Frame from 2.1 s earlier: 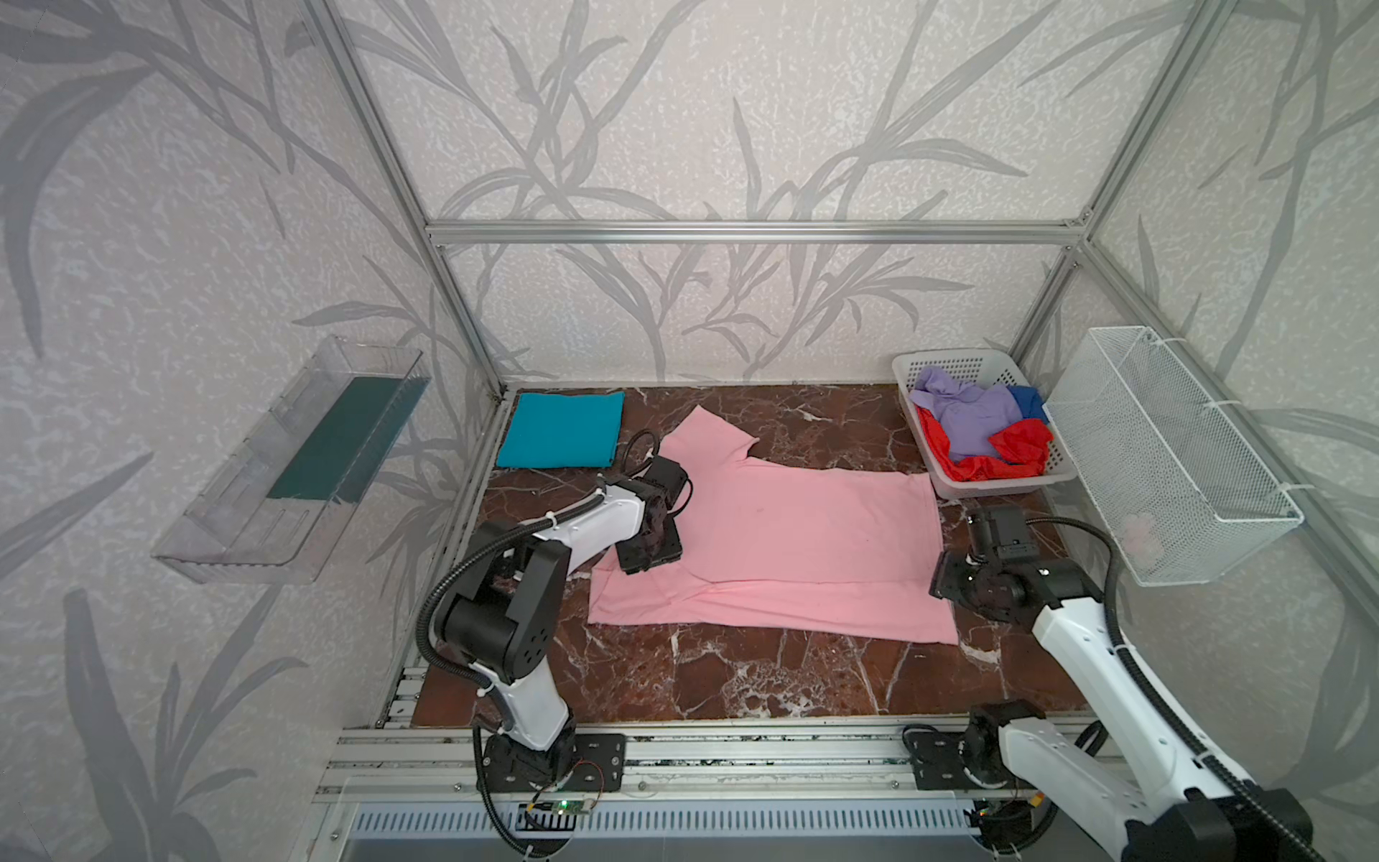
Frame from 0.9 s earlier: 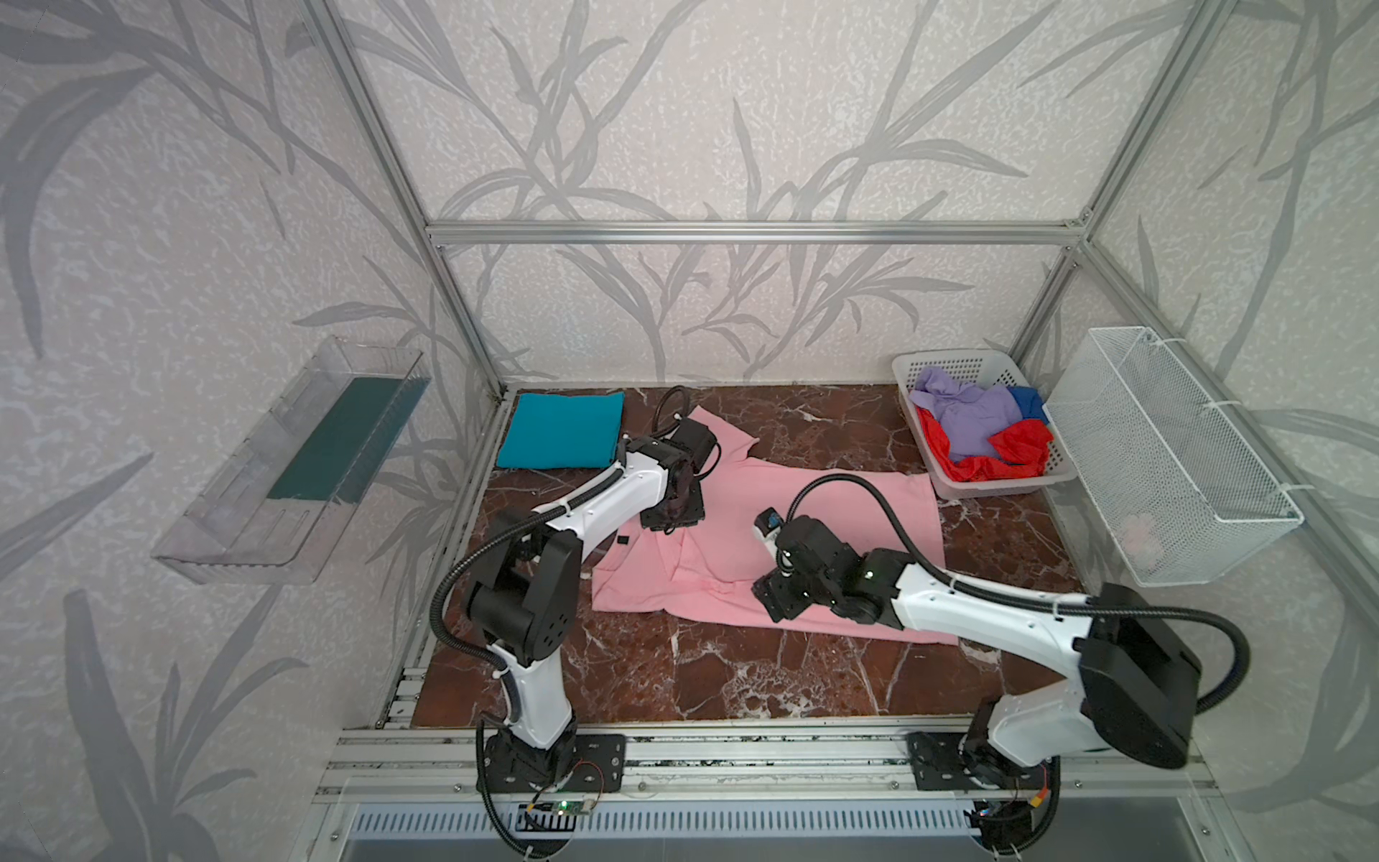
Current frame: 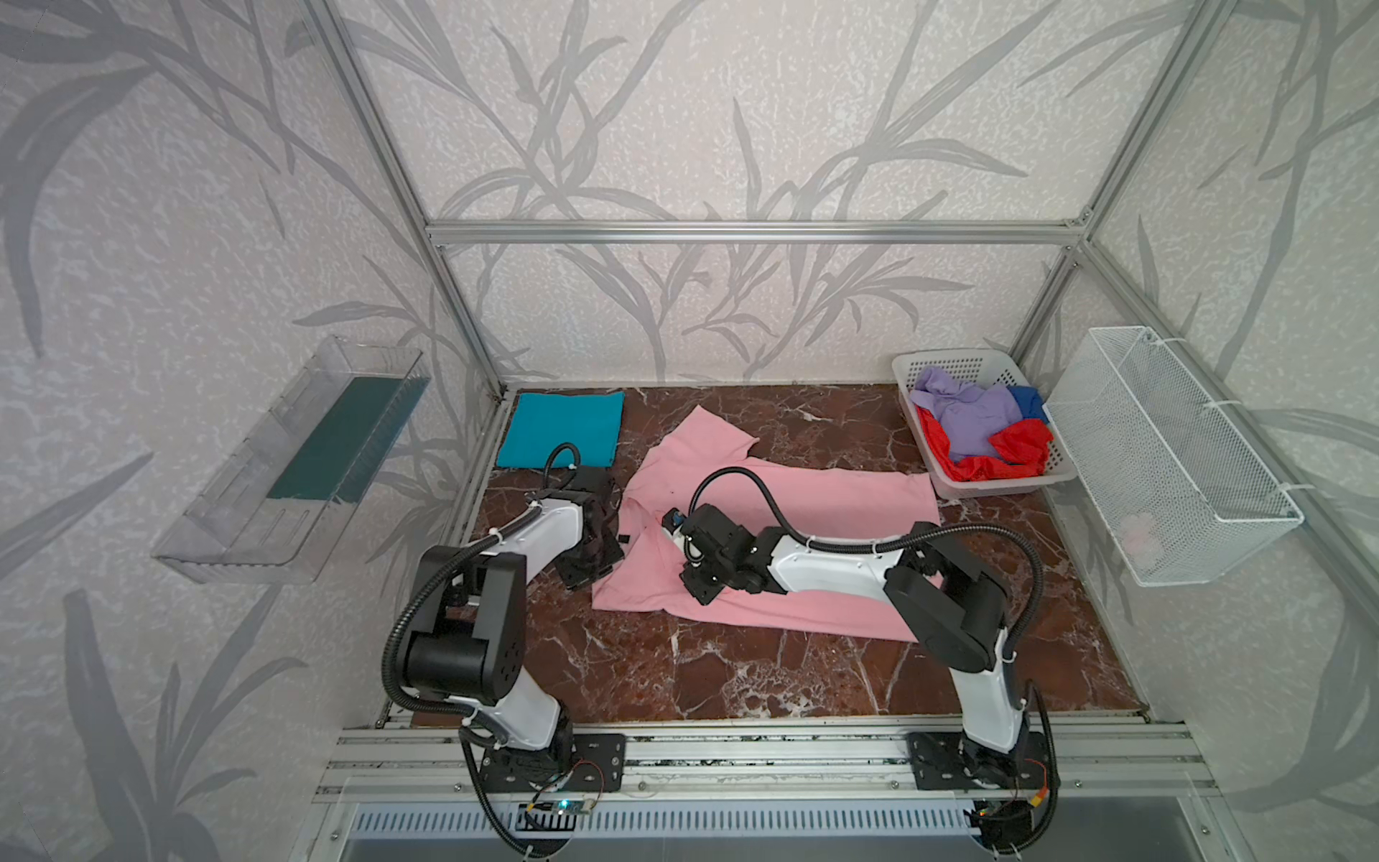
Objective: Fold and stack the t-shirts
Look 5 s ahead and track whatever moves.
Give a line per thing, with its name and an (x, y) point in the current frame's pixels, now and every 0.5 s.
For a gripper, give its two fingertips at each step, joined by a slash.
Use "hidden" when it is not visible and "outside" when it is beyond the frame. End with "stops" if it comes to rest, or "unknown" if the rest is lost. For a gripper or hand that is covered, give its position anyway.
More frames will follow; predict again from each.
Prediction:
pink t-shirt: (771, 537) (771, 537) (766, 537) (759, 540) (756, 541) (756, 541) (753, 546) stops
robot's left gripper: (594, 579)/(598, 577) (587, 580)/(589, 579) (584, 581)/(586, 581) (564, 600)/(567, 598) (584, 568)/(593, 563) (601, 599)/(605, 596) (575, 634)/(578, 632) (560, 595)/(567, 589) (609, 470)/(634, 454) (651, 442)/(682, 428) (664, 438)/(685, 431)
robot's right gripper: (687, 575)/(691, 571) (716, 535)/(718, 534) (735, 542)/(742, 540) (737, 541)/(766, 534) (736, 581)/(757, 571) (723, 590)/(736, 584) (743, 585)/(766, 577) (805, 533)/(843, 527) (841, 493)/(880, 489) (855, 477)/(903, 474) (844, 481)/(891, 481)

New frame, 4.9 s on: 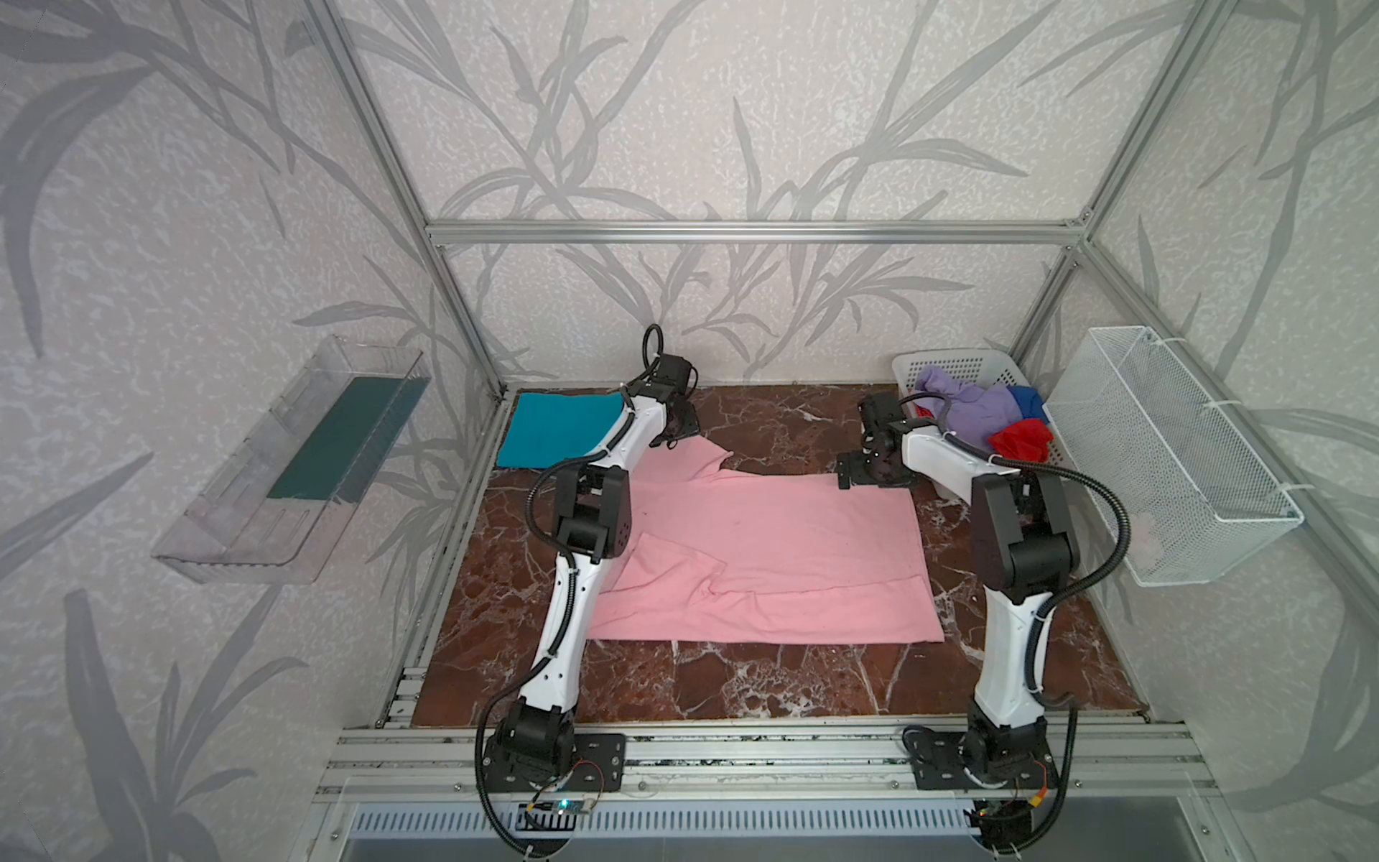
pink t-shirt: (745, 552) (745, 552) (745, 552) (745, 552) (745, 554) (749, 564) (754, 575) stops
robot's left gripper: (663, 436)/(690, 428) (664, 444)/(664, 444) (656, 429)/(656, 429) (656, 437)/(656, 437) (638, 435)/(639, 435) (623, 474)/(623, 474) (613, 546)/(613, 545) (620, 595)/(620, 595) (600, 587)/(620, 581) (620, 524)/(644, 518) (590, 553)/(612, 547)
robot's right gripper: (845, 480)/(892, 479) (844, 482)/(891, 484) (839, 468)/(885, 471) (849, 474)/(858, 476) (860, 479)/(860, 479) (873, 490)/(874, 491) (876, 506)/(876, 506) (879, 525)/(880, 525) (889, 547)/(914, 553) (876, 521)/(906, 532) (889, 548)/(921, 563)

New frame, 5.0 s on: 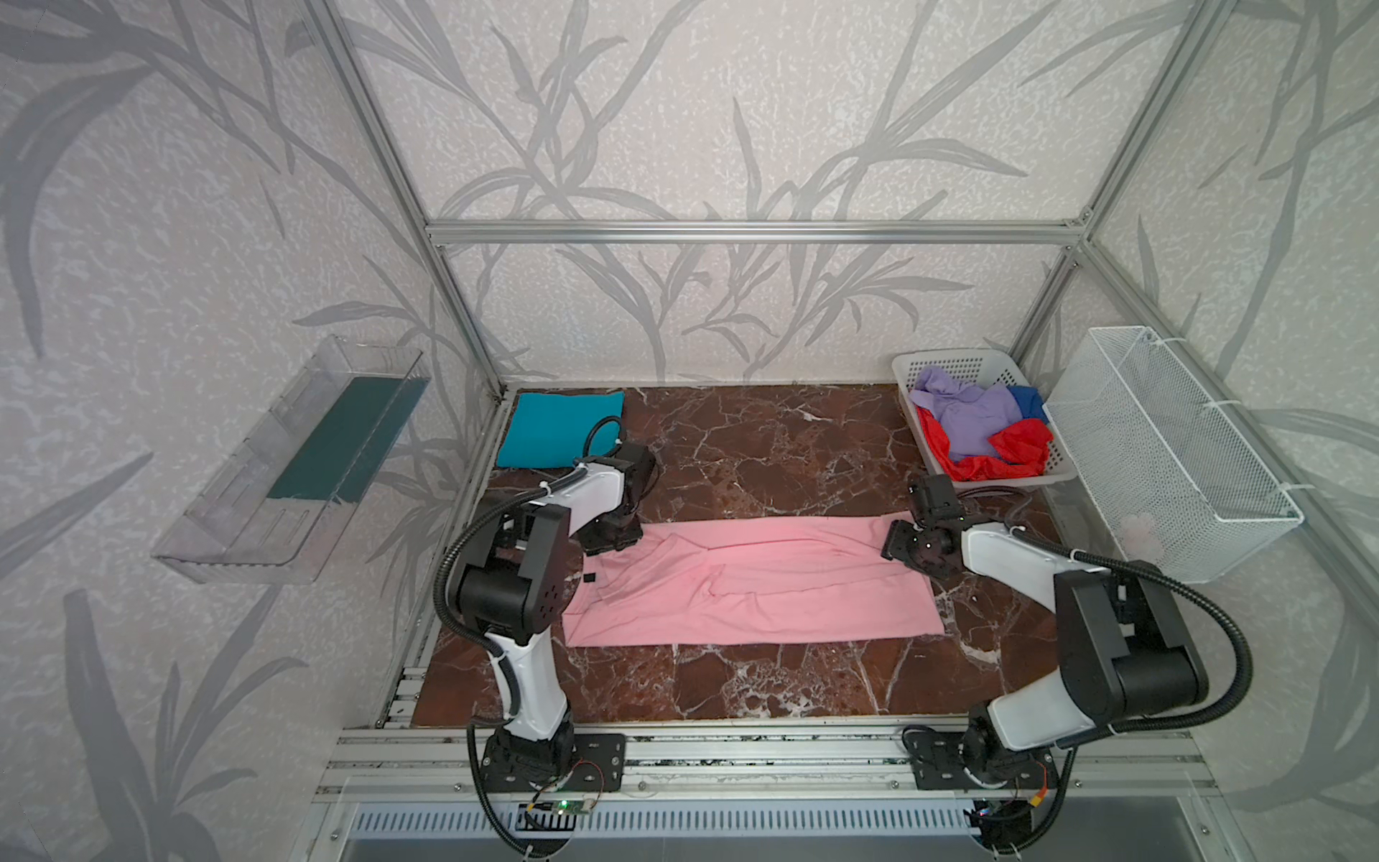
robot's left gripper: (590, 553)/(612, 547) (571, 561)/(592, 555) (567, 522)/(587, 513) (575, 533)/(591, 524) (579, 534)/(580, 534) (576, 534)/(576, 533) (574, 535)/(579, 531) (572, 531)/(584, 522) (601, 548)/(602, 548) (594, 549)/(594, 548) (587, 549)/(587, 549)
robot's right gripper: (889, 548)/(921, 563) (885, 548)/(920, 562) (749, 524)/(784, 509) (667, 559)/(693, 542) (659, 558)/(662, 556) (672, 564)/(675, 562) (631, 573)/(646, 554) (637, 580)/(637, 579) (647, 582)/(647, 582) (664, 594)/(665, 593) (682, 653)/(697, 633)

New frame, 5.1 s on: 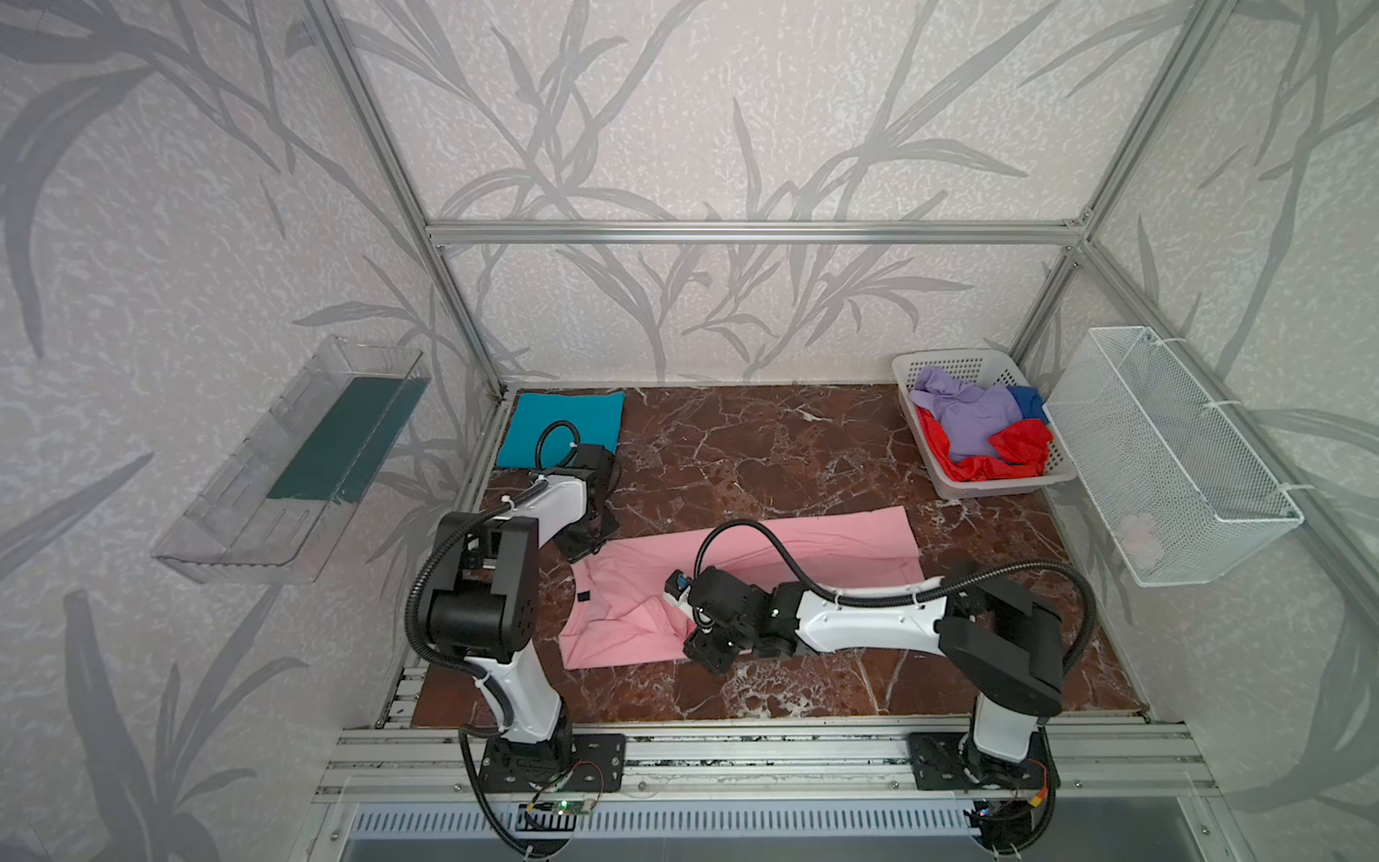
robot's left gripper: (586, 548)/(587, 547) (606, 510)/(613, 506) (625, 546)/(632, 543) (614, 542)/(621, 538) (599, 559)/(605, 555) (600, 561)/(606, 557) (601, 554)/(606, 550) (600, 551)/(612, 545) (612, 591)/(625, 584) (619, 564)/(631, 559) (599, 554)/(613, 549)
robot's right gripper: (686, 653)/(702, 631) (677, 571)/(678, 570) (718, 603)/(719, 602) (686, 583)/(688, 581) (648, 616)/(664, 606) (647, 623)/(652, 619) (636, 662)/(643, 653) (678, 601)/(679, 600) (705, 602)/(705, 602) (739, 583)/(740, 583) (838, 544)/(842, 543)

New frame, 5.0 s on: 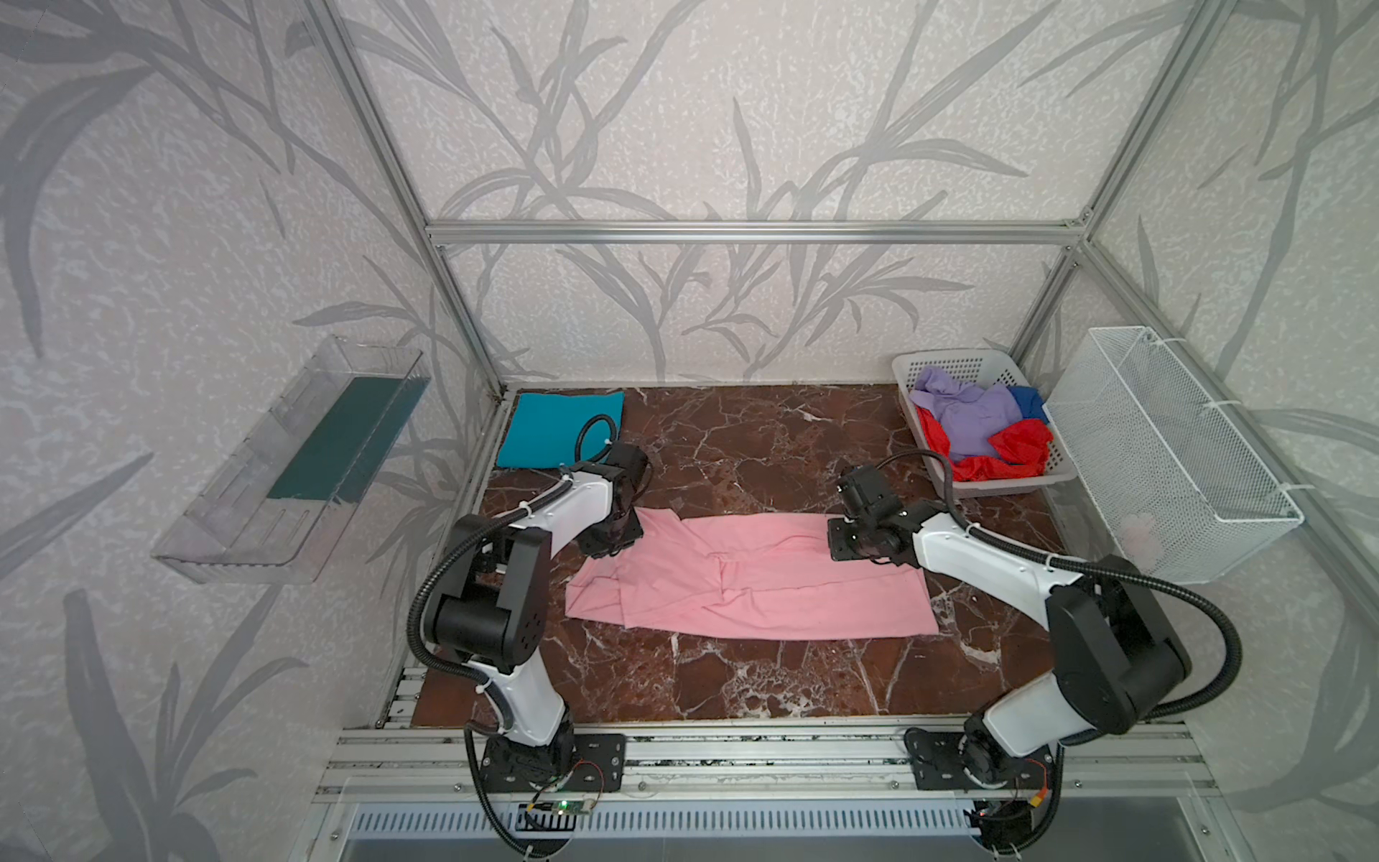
robot's left gripper: (601, 551)/(615, 546) (570, 589)/(584, 583) (565, 599)/(578, 592) (619, 521)/(630, 516) (613, 535)/(622, 531) (611, 535)/(620, 530) (611, 536)/(620, 531) (610, 536)/(619, 531) (595, 548)/(604, 543) stops
robot's right gripper: (839, 541)/(842, 541) (816, 555)/(825, 555) (802, 547)/(818, 549) (812, 551)/(812, 551) (804, 543)/(808, 543) (779, 549)/(793, 544) (784, 546)/(786, 546) (780, 549)/(794, 544) (775, 544)/(784, 541) (778, 543)/(778, 543) (785, 551)/(785, 551)

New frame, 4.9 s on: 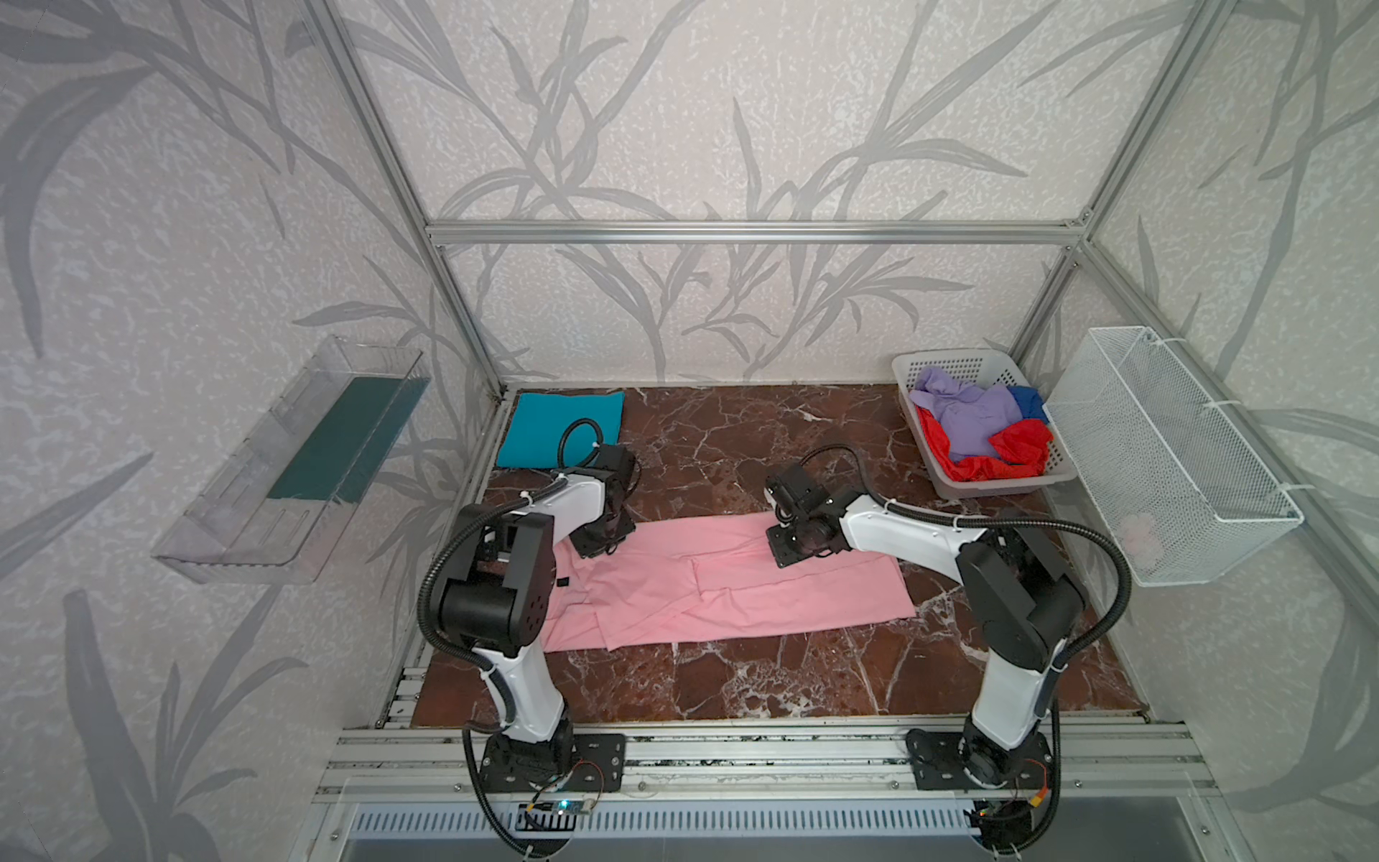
pink t-shirt: (728, 578) (725, 581) (724, 584) (733, 581) (737, 581) (741, 581) (765, 575) (791, 567) (772, 571) (764, 564) (767, 533)
robot's left gripper: (595, 548)/(604, 543) (594, 551)/(603, 546) (588, 552)/(598, 547) (610, 573)/(620, 568) (606, 563)/(617, 559) (625, 568)/(636, 565) (667, 520)/(677, 518) (743, 436)/(754, 434) (720, 426)/(732, 424) (707, 504)/(716, 502) (713, 448)/(721, 444)
robot's right gripper: (784, 547)/(785, 547) (779, 569)/(797, 562) (831, 518)/(835, 518) (870, 535)/(873, 535) (880, 540)/(886, 540) (812, 554)/(821, 552) (816, 573)/(827, 570) (786, 610)/(798, 605) (785, 575)/(797, 570) (821, 616)/(834, 612) (844, 612)/(860, 611)

